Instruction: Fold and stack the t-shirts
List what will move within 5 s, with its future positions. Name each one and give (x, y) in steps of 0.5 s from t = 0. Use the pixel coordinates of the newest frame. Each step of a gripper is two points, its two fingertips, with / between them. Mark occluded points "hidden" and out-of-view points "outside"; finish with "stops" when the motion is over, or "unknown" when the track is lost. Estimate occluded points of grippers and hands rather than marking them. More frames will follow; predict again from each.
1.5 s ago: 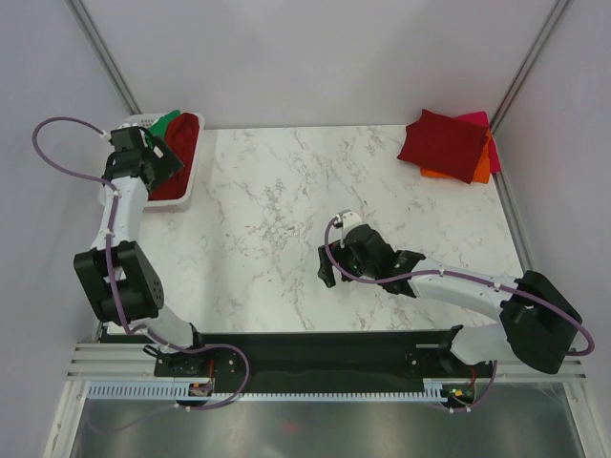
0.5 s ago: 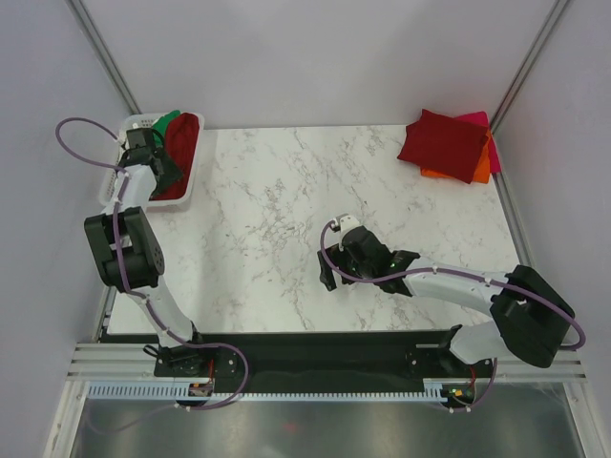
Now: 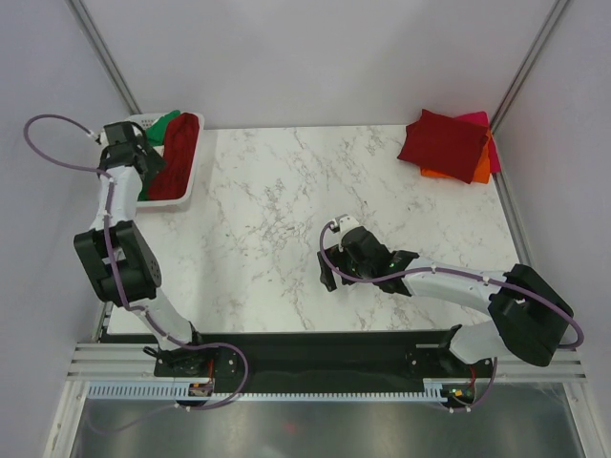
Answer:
cream t-shirt: (141, 159) (141, 159) (141, 159) (150, 142) (173, 96) (224, 151) (356, 300) (361, 325) (363, 337) (363, 337) (341, 329)
robot's left gripper: (139, 185)/(159, 168) (135, 197)/(151, 180) (127, 179)/(143, 163) (138, 181)/(145, 173) (142, 133)/(142, 133) (136, 18)/(138, 18) (217, 243)/(248, 232) (229, 243)/(259, 234) (265, 280)/(293, 276) (295, 264)/(306, 261) (284, 239)/(284, 239)
robot's right gripper: (321, 279)/(347, 267) (322, 279)/(348, 266) (324, 282)/(350, 269) (325, 284)/(350, 271) (323, 284)/(349, 271) (331, 266)/(359, 255) (396, 210)/(432, 209) (363, 253)/(397, 249) (357, 254)/(391, 250) (358, 263)/(390, 258) (357, 320)/(384, 312)

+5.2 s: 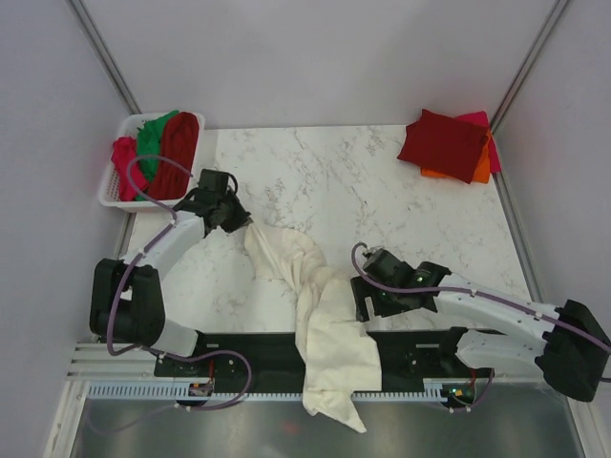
cream t-shirt: (322, 322) (333, 287) (339, 263) (327, 281) stops
robot's left gripper: (251, 221)/(251, 221) (237, 227)/(237, 227) (223, 233)/(223, 233) stops
robot's right gripper: (357, 318)/(386, 312) (359, 265)/(359, 265) (399, 200)/(399, 200) (371, 268)/(389, 273) (385, 202)/(413, 216) (381, 207)/(404, 218) (374, 218)/(377, 219) (374, 211)/(396, 215) (355, 220)/(381, 220) (350, 252)/(369, 249) (363, 252)/(363, 252)

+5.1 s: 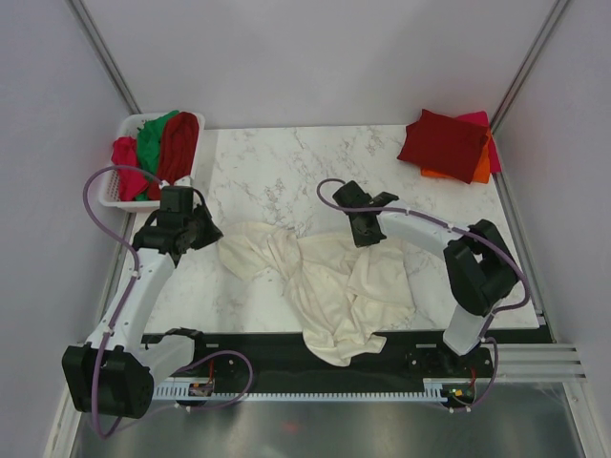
cream t-shirt: (327, 281) (328, 274) (329, 275) (330, 277) (330, 277) (330, 277) (329, 276) (308, 204) (286, 169) (296, 189) (304, 163)
robot's left gripper: (219, 234)/(219, 234) (195, 227)/(195, 227) (203, 235)/(203, 235) (207, 234)/(207, 234) (207, 235)/(207, 235) (208, 234)/(208, 234) (208, 234)/(208, 234) (168, 143)/(168, 143) (80, 128)/(80, 128) (184, 146)/(184, 146) (99, 153)/(99, 153)
robot's right gripper: (369, 243)/(369, 243) (457, 227)/(457, 227) (423, 229)/(453, 243) (394, 216)/(421, 226) (388, 241)/(412, 248) (396, 257)/(412, 262) (402, 266)/(402, 266) (431, 108)/(431, 108) (549, 111)/(549, 111) (444, 132)/(444, 132) (549, 128)/(550, 128)

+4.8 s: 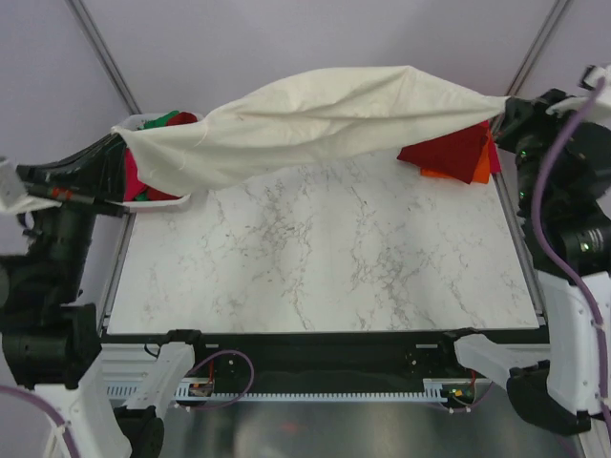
cream t-shirt: (302, 127) (309, 236) (314, 303) (314, 304) (309, 296) (299, 258) (301, 220) (305, 223) (305, 223) (317, 228) (337, 235)
robot's left gripper: (122, 126)/(122, 126) (192, 205)/(192, 205) (206, 230)/(206, 230) (207, 232)/(207, 232) (208, 232)/(208, 232) (195, 185)/(195, 185) (212, 231)/(212, 231) (212, 236)/(212, 236) (211, 236)/(211, 236) stops
robot's right gripper: (514, 97)/(514, 97) (429, 221)/(461, 235) (361, 219)/(390, 223) (329, 265)/(355, 259) (343, 279)/(343, 279) (363, 169)/(363, 169) (376, 269)/(408, 271) (363, 219)/(393, 223) (340, 235)/(359, 234) (425, 212)/(425, 212) (426, 257)/(454, 275)

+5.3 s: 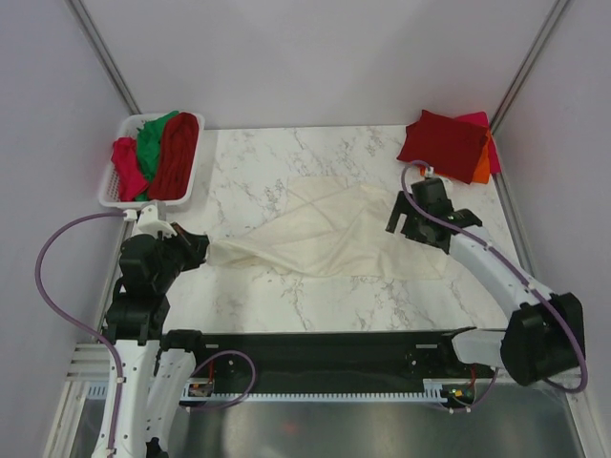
cream t-shirt: (337, 235) (337, 235) (337, 235) (337, 235) (340, 235) (344, 236) (343, 235) (335, 226) (299, 199) (356, 252) (323, 234)
robot's left gripper: (207, 236)/(207, 236) (207, 236)/(207, 236) (206, 236)/(206, 236) (206, 236)/(206, 236) (206, 236)/(206, 236) (206, 236)/(206, 236) (206, 237)/(206, 237) (188, 216)/(188, 216) (117, 161)/(117, 161) (104, 186)/(104, 186) (218, 66)/(235, 72)
robot's right gripper: (391, 227)/(421, 237) (366, 187)/(391, 191) (370, 192)/(389, 195) (374, 202)/(384, 203) (382, 205)/(382, 205) (387, 198)/(392, 199) (388, 205)/(388, 205) (400, 159)/(400, 159) (599, 131)/(599, 131) (602, 113)/(602, 113) (432, 122)/(436, 124)

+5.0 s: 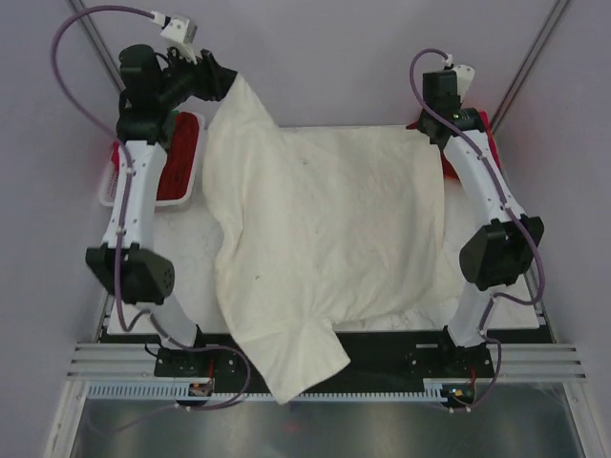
cream t-shirt: (322, 235) (344, 229) (344, 229) (342, 228) (334, 225) (329, 223) (324, 220) (322, 219) (322, 219) (322, 218) (322, 214)
robot's left gripper: (218, 66)/(235, 72) (223, 101)/(247, 95) (281, 154)/(304, 151) (275, 174)/(297, 169) (238, 173)/(261, 167) (222, 171)/(248, 163) (243, 269)/(274, 269) (231, 334)/(262, 337) (259, 337)/(282, 331) (279, 330)/(279, 330) (262, 294)/(262, 294)
robot's right gripper: (432, 122)/(436, 124) (412, 117)/(444, 127) (392, 176)/(421, 184) (383, 176)/(413, 183) (383, 179)/(413, 186) (365, 195)/(394, 200) (363, 192)/(394, 197) (368, 202)/(399, 206) (369, 205)/(400, 209) (370, 206)/(401, 209) (418, 242)/(448, 257)

